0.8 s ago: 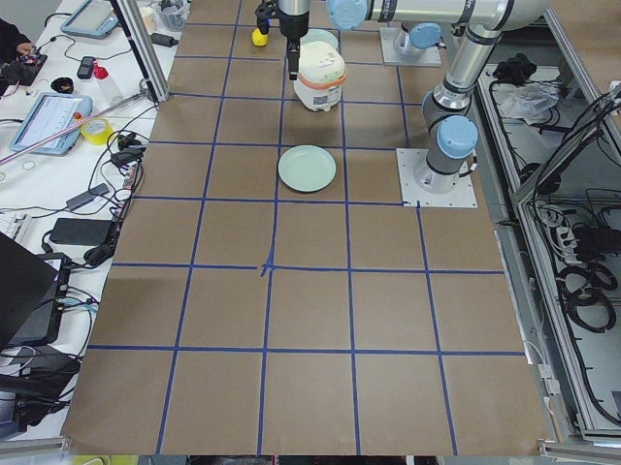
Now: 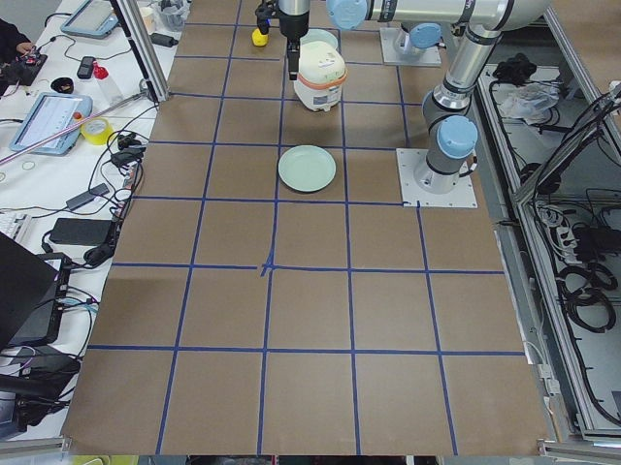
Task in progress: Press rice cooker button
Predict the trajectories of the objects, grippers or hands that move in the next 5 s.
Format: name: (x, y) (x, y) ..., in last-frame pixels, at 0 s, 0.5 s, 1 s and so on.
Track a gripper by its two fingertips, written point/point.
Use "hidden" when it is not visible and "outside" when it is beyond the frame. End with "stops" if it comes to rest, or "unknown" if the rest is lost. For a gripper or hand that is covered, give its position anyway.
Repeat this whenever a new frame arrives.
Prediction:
right black gripper: outside outside outside outside outside outside outside (302, 30)/(302, 28) (304, 34)/(304, 32) (307, 39)/(307, 37) (309, 43)/(309, 41)

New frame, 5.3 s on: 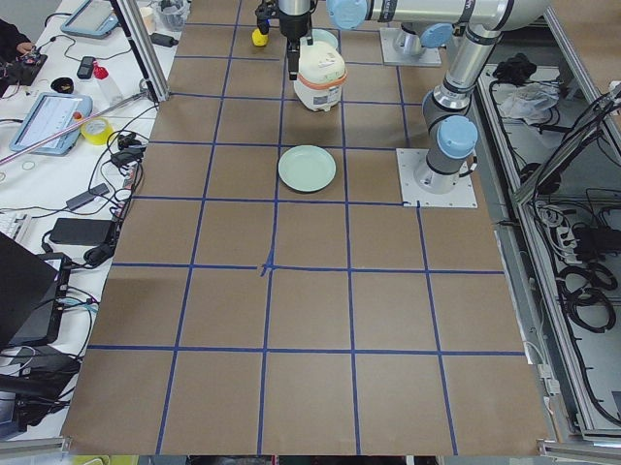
white rice cooker lid: (321, 60) (321, 60) (321, 60) (322, 57) (323, 51) (325, 46) (326, 45) stops
right black gripper: (310, 45)/(310, 43) (310, 45)/(310, 43) (310, 45)/(310, 43) (309, 42)/(309, 40) (306, 36)/(306, 34) (303, 29)/(303, 27) outside outside outside outside outside

